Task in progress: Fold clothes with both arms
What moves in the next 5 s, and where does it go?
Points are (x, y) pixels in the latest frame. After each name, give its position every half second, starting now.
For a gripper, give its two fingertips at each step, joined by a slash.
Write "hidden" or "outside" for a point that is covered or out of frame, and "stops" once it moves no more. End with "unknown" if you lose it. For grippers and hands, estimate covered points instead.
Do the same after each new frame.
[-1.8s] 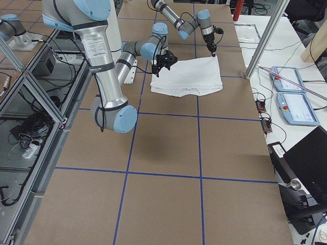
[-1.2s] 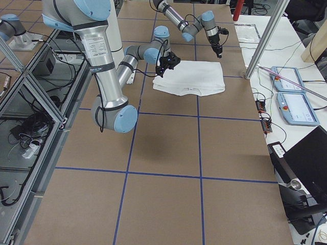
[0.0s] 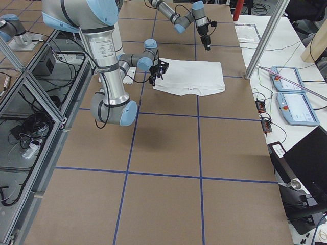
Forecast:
robot's right gripper: (159, 78)/(154, 86) (159, 81)/(155, 89) (159, 85)/(155, 92) (157, 85)/(153, 93) (161, 79)/(153, 86) (163, 82)/(154, 88) (162, 84)/(154, 89) (160, 85)/(153, 90) (160, 85)/(153, 89) (158, 85)/(155, 87) (157, 85)/(156, 86)

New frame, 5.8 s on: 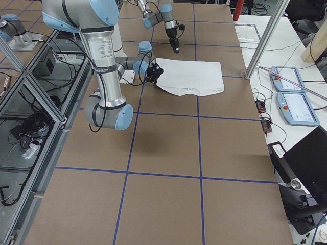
white garment: (190, 77) (190, 77) (190, 77) (190, 77) (189, 77) (183, 75) (177, 74) (179, 75) (180, 76) (182, 77) (184, 76)
robot's left gripper: (176, 53)/(179, 54) (161, 57)/(163, 59) (159, 59)/(161, 60) (158, 59)/(160, 61) (157, 61)/(158, 61) (155, 57)/(155, 57) (147, 50)/(147, 51) (143, 49)/(143, 49) (151, 46)/(151, 46) (174, 48)/(174, 48) (187, 52)/(187, 52)
robot's right gripper: (156, 84)/(155, 84) (156, 84)/(155, 84) (156, 83)/(155, 84) (156, 83)/(155, 84) (156, 83)/(155, 83) (155, 81)/(154, 82) (146, 77)/(145, 78) (141, 72)/(140, 73) (154, 69)/(153, 69) (174, 71)/(173, 71) (189, 73)/(188, 73)

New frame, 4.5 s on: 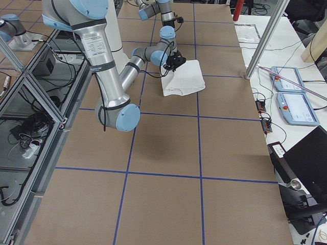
robot's left gripper: (174, 48)/(174, 48) (188, 52)/(188, 52) (193, 51)/(193, 51) (199, 52)/(201, 53) (204, 46)/(206, 47) (205, 33)/(205, 35) (206, 14)/(204, 15) outside outside outside outside
robot's right gripper: (175, 71)/(174, 71) (189, 73)/(188, 73) (197, 74)/(196, 74) (211, 75)/(206, 80) (219, 79)/(211, 88) (218, 98)/(214, 110) (216, 124)/(216, 139) (211, 142)/(213, 160) (206, 145)/(207, 162) (204, 144)/(205, 161) (202, 141)/(203, 158)

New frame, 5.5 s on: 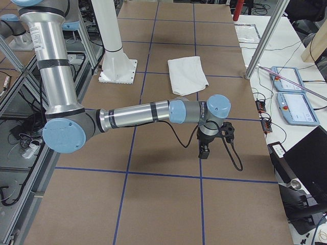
robot's right gripper: (199, 140)/(201, 157) (196, 141)/(198, 158) (196, 141)/(197, 158) (196, 140)/(197, 157) (199, 133)/(202, 150) (199, 133)/(202, 149) (199, 132)/(202, 148) (199, 132)/(202, 148) stops

